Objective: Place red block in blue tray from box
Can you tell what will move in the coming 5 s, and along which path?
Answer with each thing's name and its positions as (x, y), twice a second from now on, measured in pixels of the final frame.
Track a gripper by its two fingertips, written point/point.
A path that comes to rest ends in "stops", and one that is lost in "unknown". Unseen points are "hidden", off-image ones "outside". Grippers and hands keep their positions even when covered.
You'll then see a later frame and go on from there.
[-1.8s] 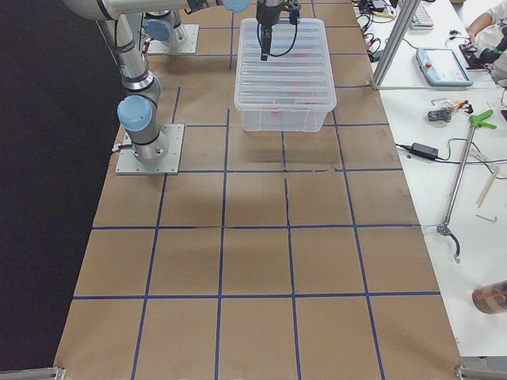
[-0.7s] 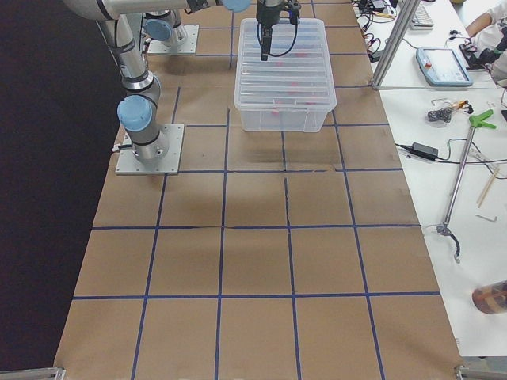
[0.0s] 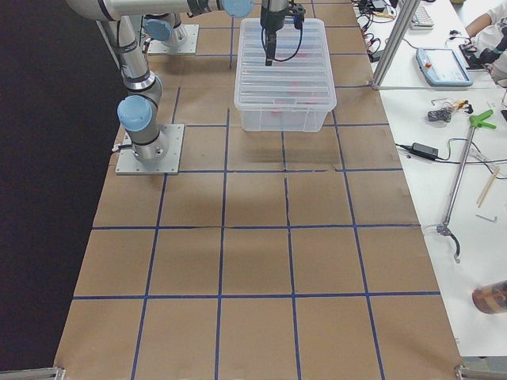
clear ribbed plastic lid: (284, 62) (284, 62) (284, 62) (284, 62) (284, 62) (285, 63) (285, 64) (286, 70) (286, 75) (286, 81) (286, 86)
robot's right gripper: (268, 49)/(268, 65) (279, 72)/(281, 89) (278, 95)/(280, 112) (273, 101)/(275, 118) (272, 102)/(274, 119) (273, 104)/(275, 121) (275, 109)/(278, 126) (275, 116)/(278, 134) (277, 124)/(280, 142) (277, 132)/(279, 150) (276, 139)/(279, 158)

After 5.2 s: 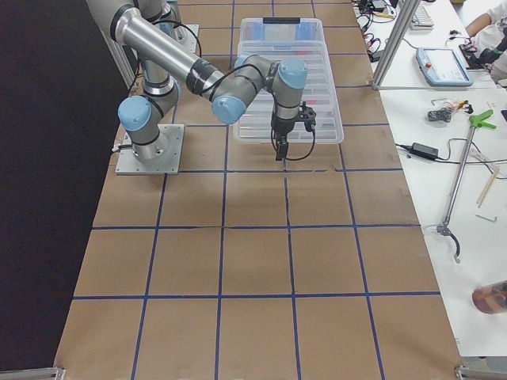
robot's left gripper: outside outside (287, 9)/(268, 9) (287, 27)/(269, 26) (290, 41)/(273, 40) (291, 55)/(275, 54) (289, 60)/(275, 59) (285, 58)/(279, 57) (286, 44)/(279, 43) (285, 21)/(278, 20) (283, 2)/(276, 2)
robot's right gripper: (276, 141)/(279, 160) (277, 149)/(279, 168) (278, 152)/(280, 172) (282, 141)/(282, 160) (285, 105)/(284, 124) (285, 67)/(283, 85) (281, 47)/(279, 64) (280, 47)/(280, 64) (280, 45)/(279, 61) (279, 46)/(279, 62) (284, 53)/(284, 70)

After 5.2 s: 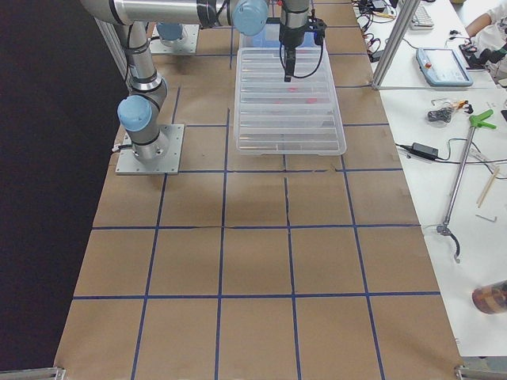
clear ribbed plastic lid: (287, 98) (287, 98) (287, 98) (287, 98) (287, 98) (287, 96) (287, 95) (286, 91) (286, 86) (285, 83) (285, 77)
robot's left gripper: (283, 1)/(276, 0) (284, 11)/(278, 11) (285, 20)/(279, 20) (284, 27)/(278, 26) (281, 33)/(276, 33) (288, 27)/(272, 26) (286, 8)/(269, 6) outside outside outside outside
robot's right gripper: (287, 66)/(287, 83) (290, 108)/(291, 128) (292, 149)/(293, 171) (289, 163)/(289, 185) (283, 162)/(282, 183) (278, 157)/(276, 177) (278, 153)/(277, 173) (279, 147)/(278, 166) (277, 142)/(277, 161) (276, 138)/(276, 157) (275, 131)/(275, 150)

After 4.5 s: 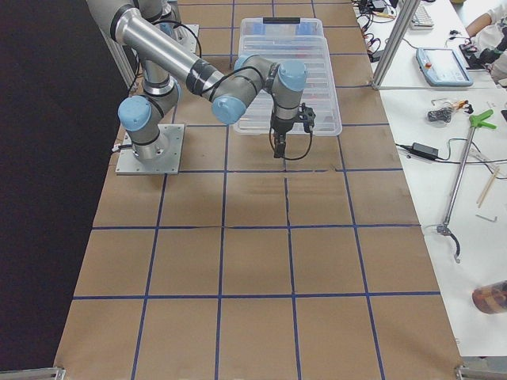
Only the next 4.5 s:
clear ribbed plastic lid: (285, 82) (285, 77) (285, 71) (284, 66) (284, 62) stops
robot's right gripper: (276, 137)/(276, 157) (275, 130)/(275, 149) (274, 122)/(274, 141) (273, 116)/(273, 135) (273, 111)/(273, 130) (276, 108)/(277, 127) (281, 90)/(281, 108) (276, 53)/(275, 69) (268, 42)/(267, 57) (269, 42)/(267, 57)

